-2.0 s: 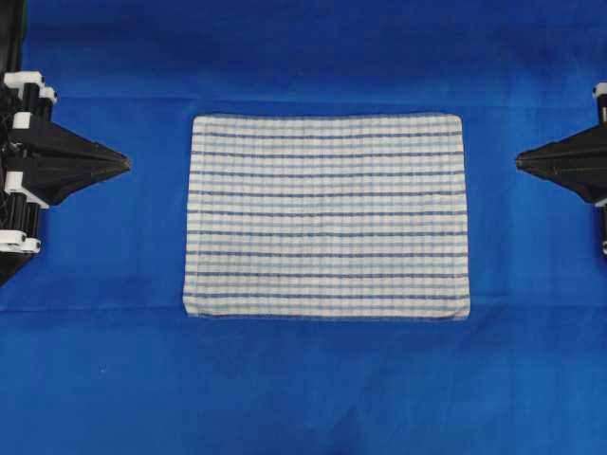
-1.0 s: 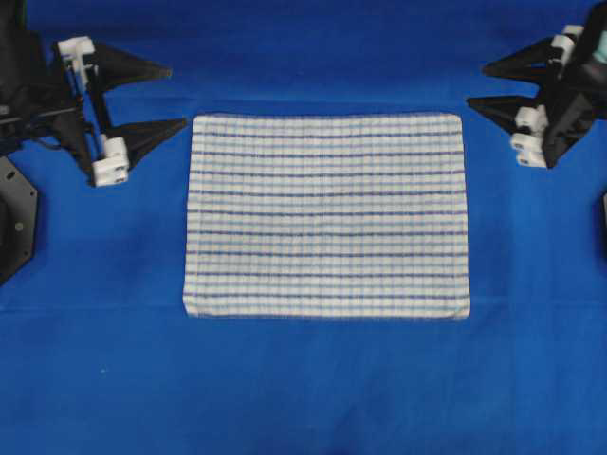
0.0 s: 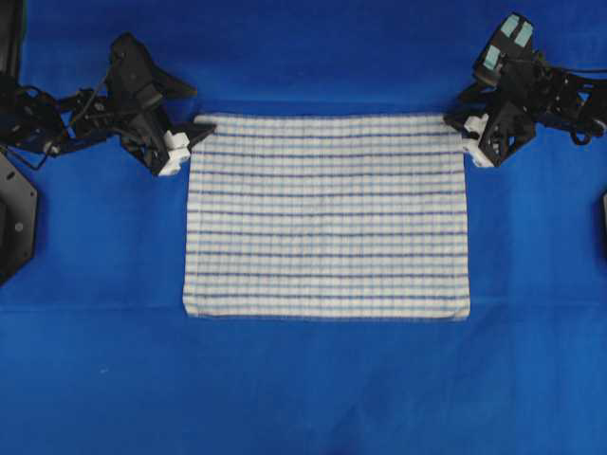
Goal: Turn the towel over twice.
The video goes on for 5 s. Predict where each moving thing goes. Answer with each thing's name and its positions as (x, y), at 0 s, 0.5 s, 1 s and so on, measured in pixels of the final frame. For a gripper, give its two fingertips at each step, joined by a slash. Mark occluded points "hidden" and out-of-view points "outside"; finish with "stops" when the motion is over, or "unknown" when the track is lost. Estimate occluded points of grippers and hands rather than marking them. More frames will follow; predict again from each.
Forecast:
blue-striped white towel: (327, 217) (327, 213) (327, 186) (323, 82) (322, 8) (324, 27) (326, 107) (324, 151) (321, 180) (321, 188) (321, 188)
robot's left gripper: (193, 91)/(215, 131) (201, 113)/(204, 118) (194, 93)/(197, 98) outside outside outside (189, 142)/(190, 149) (198, 247)/(198, 253) (192, 277)/(192, 283) (191, 271)/(189, 290) (193, 228)/(185, 278)
robot's right gripper: (444, 131)/(467, 94) (451, 120)/(459, 106) (453, 80)/(463, 67) outside outside outside (478, 138)/(486, 123) (461, 228)/(466, 212) (458, 272)/(461, 256) (451, 287)/(456, 258) (444, 268)/(446, 211)

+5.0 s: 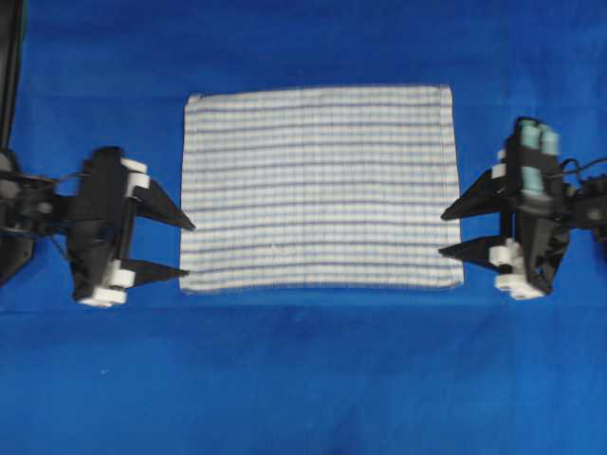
blue-striped white towel: (321, 188) (321, 188) (321, 188) (321, 188) (321, 188) (321, 188) (321, 187) (321, 185) (326, 134) (332, 57) (331, 13)
robot's left gripper: (193, 229)/(185, 279) (143, 148)/(140, 207) (123, 136)/(123, 194) (146, 101)/(156, 153) (181, 74)/(199, 116) (190, 77)/(209, 114) (194, 93)/(201, 106) (197, 97)/(200, 103) (202, 36)/(205, 42) outside outside
robot's right gripper: (444, 269)/(446, 212) (491, 164)/(500, 96) (500, 160)/(509, 94) (480, 122)/(499, 64) (447, 87)/(474, 44) (431, 100)/(456, 61) (441, 94)/(449, 82) (442, 95)/(450, 83) (463, 26)/(474, 13) outside outside

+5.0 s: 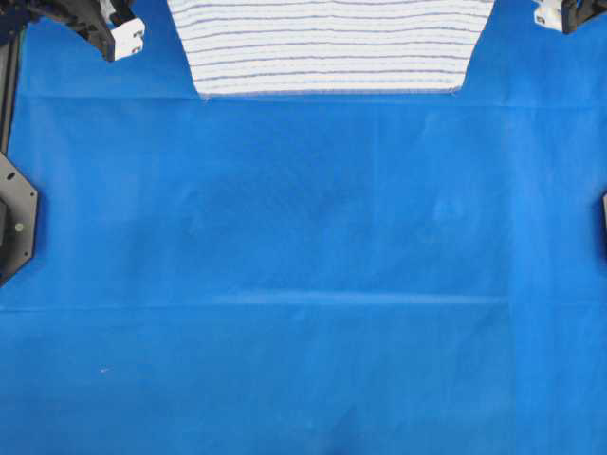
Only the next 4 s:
blue-striped white towel: (331, 11) (334, 19) (328, 142) (319, 189) (317, 198) (317, 200) stops
robot's left gripper: outside outside (191, 179)/(192, 187) (184, 276)/(183, 283) (187, 287)/(186, 294) (193, 265)/(185, 315) (183, 179)/(176, 238) (131, 100)/(134, 166) (124, 102)/(128, 166)
robot's right gripper: outside outside (472, 183)/(481, 169) (457, 283)/(465, 269) (454, 289)/(461, 273) (437, 292)/(460, 242) (446, 224)/(465, 160) (527, 149)/(549, 78) (532, 145)/(555, 76)

